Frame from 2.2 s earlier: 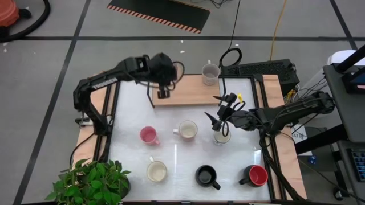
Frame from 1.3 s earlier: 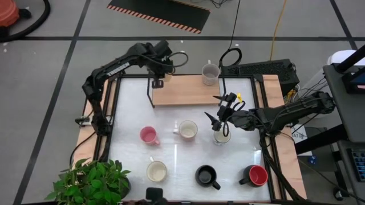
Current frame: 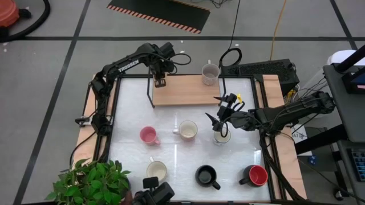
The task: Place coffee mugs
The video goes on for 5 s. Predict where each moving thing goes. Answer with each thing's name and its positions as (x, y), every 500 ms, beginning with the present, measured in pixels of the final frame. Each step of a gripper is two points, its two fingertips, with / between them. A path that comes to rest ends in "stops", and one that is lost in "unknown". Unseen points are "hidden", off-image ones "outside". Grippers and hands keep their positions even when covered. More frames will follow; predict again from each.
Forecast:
robot's left gripper: (161, 77)/(161, 78) (158, 79)/(158, 80) (157, 76)/(158, 82) (157, 69)/(159, 77) (160, 75)/(163, 85) (163, 103)/(165, 113) (178, 121)/(179, 131) (183, 132)/(183, 142) (188, 135)/(187, 146) (189, 141)/(188, 147) (193, 138)/(193, 144)
robot's right gripper: (206, 113)/(214, 98) (206, 113)/(213, 98) (206, 113)/(213, 98) (206, 113)/(213, 98) (205, 113)/(214, 98) (203, 119)/(210, 104) (201, 124)/(207, 109) (202, 128)/(206, 112) (203, 132)/(205, 116) stops

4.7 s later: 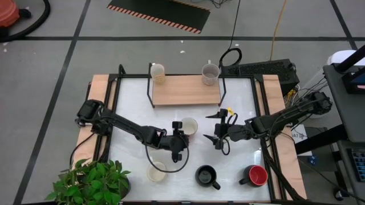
red mug with white interior: (188, 128) (188, 127) (188, 128) (188, 129) (190, 124) (184, 122) (188, 127) (186, 130) (186, 133) (186, 132) (187, 129)
robot's left gripper: (189, 137)/(189, 142) (191, 134)/(192, 140) (190, 130)/(190, 139) (191, 134)/(191, 139) (191, 132)/(191, 133) (178, 132)/(178, 132) (179, 136)/(179, 137) stops
robot's right gripper: (203, 134)/(205, 117) (203, 134)/(206, 118) (203, 134)/(205, 117) (202, 134)/(205, 117) (200, 131)/(203, 114) (209, 123)/(209, 104) (205, 132)/(200, 116) (196, 138)/(191, 123) (195, 144)/(187, 130) (195, 143)/(187, 129) (194, 141)/(187, 127)

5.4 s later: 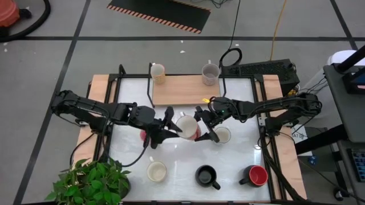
red mug with white interior: (188, 127) (184, 121) (182, 118) (180, 111) (183, 101) (185, 91) (188, 81) (190, 71) (191, 65) (191, 61) (192, 57)
robot's left gripper: (183, 130)/(181, 135) (183, 123)/(180, 133) (183, 118)/(182, 132) (181, 116)/(181, 126) (178, 107)/(179, 110) (182, 103)/(182, 103) (183, 100)/(183, 100) (182, 85)/(182, 86) (193, 68)/(193, 69) (189, 56)/(190, 56) (190, 61)/(190, 62)
robot's right gripper: (193, 139)/(186, 126) (190, 134)/(185, 120) (189, 131)/(185, 117) (185, 122)/(185, 107) (185, 110)/(190, 95) (189, 105)/(195, 90) (193, 102)/(200, 88) (207, 99)/(216, 86) (219, 92)/(230, 80) (223, 93)/(234, 81) (223, 91)/(235, 79)

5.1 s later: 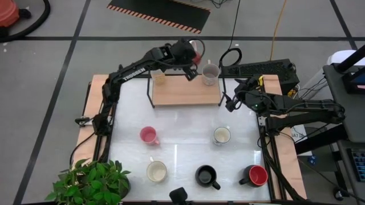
red mug with white interior: (192, 56) (192, 64) (192, 67) (193, 70) stops
robot's left gripper: (191, 62)/(191, 63) (192, 69)/(193, 70) (193, 72)/(193, 73) (193, 75)/(194, 76) (195, 74)/(197, 76) (196, 70)/(198, 74) (189, 82)/(191, 86) (190, 89)/(191, 93) (190, 83)/(191, 87) (190, 82)/(192, 86) (190, 89)/(191, 94)

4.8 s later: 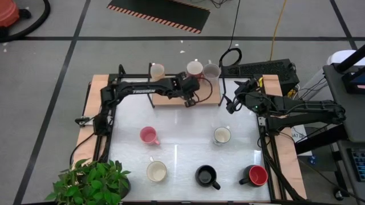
black mug with red interior: (255, 176) (255, 176) (255, 176) (255, 176) (255, 176) (255, 176) (255, 176) (255, 176) (257, 176) (256, 169) (246, 152)
robot's left gripper: (190, 87)/(192, 91) (184, 93)/(186, 98) (172, 104)/(174, 109) (167, 120)/(168, 125) (166, 130)/(167, 136) (163, 137)/(165, 143) (167, 144)/(168, 150) (169, 151)/(170, 156) (169, 150)/(171, 155) (181, 145)/(183, 150) (188, 134)/(189, 139)
robot's right gripper: (223, 93)/(234, 82) (216, 105)/(223, 90) (208, 115)/(213, 100) (198, 140)/(203, 124) (215, 170)/(218, 152) (239, 189)/(242, 171) (257, 196)/(262, 178) (261, 190)/(262, 176) (265, 190)/(265, 183) (260, 182)/(260, 181) (245, 160)/(245, 160)

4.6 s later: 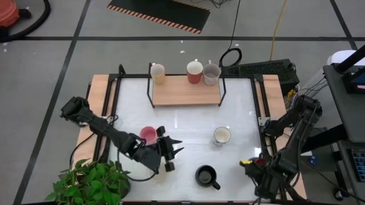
black mug with red interior: (255, 167) (244, 148) (226, 131) (208, 114) (205, 111) (199, 121) (193, 126) (192, 129) (193, 131) (194, 135) (194, 140)
robot's left gripper: (183, 142)/(184, 148) (189, 133)/(190, 139) (192, 122)/(193, 128) (191, 125)/(192, 131) (185, 117)/(189, 130) (190, 115)/(191, 129) (195, 123)/(195, 130) (195, 129)/(194, 132) (195, 132)/(195, 135) (194, 134)/(194, 137) (195, 141)/(194, 144)
robot's right gripper: (257, 178)/(257, 178) (242, 156)/(242, 156) (221, 137)/(222, 137) (206, 123)/(207, 123) (203, 121)/(203, 120) (200, 132)/(200, 131) (194, 137)/(194, 136) (194, 139)/(194, 138) (197, 142)/(197, 139) (202, 144)/(201, 141) (208, 141)/(208, 133)

